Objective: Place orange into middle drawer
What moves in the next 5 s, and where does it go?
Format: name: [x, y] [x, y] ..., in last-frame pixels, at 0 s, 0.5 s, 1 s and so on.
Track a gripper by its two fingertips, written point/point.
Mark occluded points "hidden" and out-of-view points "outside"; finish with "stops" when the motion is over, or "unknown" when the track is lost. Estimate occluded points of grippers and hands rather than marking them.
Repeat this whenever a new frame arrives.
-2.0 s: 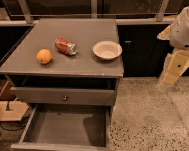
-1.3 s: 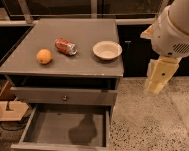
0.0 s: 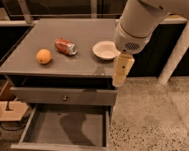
robot gripper: [117, 85]/[116, 40] [104, 81]/[106, 37] [95, 79]/[97, 37] [89, 78]/[91, 37] [77, 72]/[83, 32] [70, 70]/[76, 31] [61, 68]/[68, 31] [52, 66]/[60, 31] [42, 61]/[51, 27] [41, 62]/[50, 29] [39, 68]/[49, 36]

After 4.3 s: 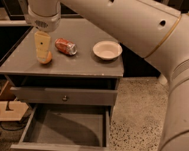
robot gripper: [42, 61]/[51, 27] [39, 66]/[49, 34] [38, 68]/[48, 36] [35, 67]/[47, 37] [33, 67]/[45, 38] [30, 67]/[43, 39] [30, 69]/[44, 42] [32, 70]/[46, 44] [32, 70]/[47, 44] [34, 71]/[49, 45] [36, 71]/[52, 45]

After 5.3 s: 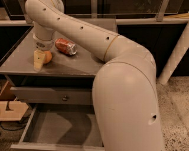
orange: [44, 56] [44, 56] [45, 56] [47, 54] [50, 50] [50, 50] [50, 51] [50, 58] [49, 63] [48, 70] [49, 80]
robot gripper: [37, 70]/[53, 46] [39, 68]/[51, 50] [41, 65]/[49, 52] [43, 63]/[50, 52] [46, 60]/[53, 48] [46, 59]/[53, 48] [45, 60]/[53, 48] [46, 68]/[53, 55] [44, 74]/[52, 60] [43, 81]/[52, 67] [43, 91]/[53, 76]

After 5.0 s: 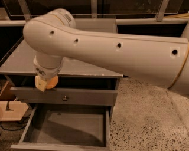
orange: [49, 80] [49, 87] [48, 94] [48, 102] [47, 107] [46, 110] [45, 114] [47, 115] [47, 118] [51, 122] [52, 123]
robot gripper: [43, 91]/[53, 76] [42, 97]/[54, 83] [41, 104]/[54, 91] [40, 112]/[53, 99] [39, 116]/[52, 104] [38, 119]/[52, 107] [38, 122]/[51, 111] [39, 123]/[53, 112] [39, 125]/[53, 116] [42, 128]/[57, 119] [44, 129]/[59, 121]

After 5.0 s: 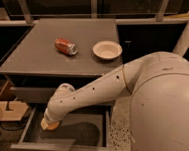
orange: [52, 123] [54, 124] [55, 124] [56, 125] [57, 126] [61, 128] [62, 129] [63, 131] [63, 131] stops
robot gripper: [44, 129]/[59, 121] [46, 129]/[60, 121] [47, 130]/[61, 122] [49, 130]/[62, 123] [50, 131]/[63, 124] [54, 132]/[67, 126] [56, 133]/[68, 128] [56, 134]/[69, 129] [57, 134]/[69, 129] stops

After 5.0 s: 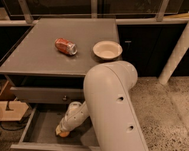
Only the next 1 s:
orange: [64, 132] [64, 133] [65, 136]
robot gripper: [57, 135]/[70, 130] [54, 135]/[73, 129] [48, 135]/[78, 127]

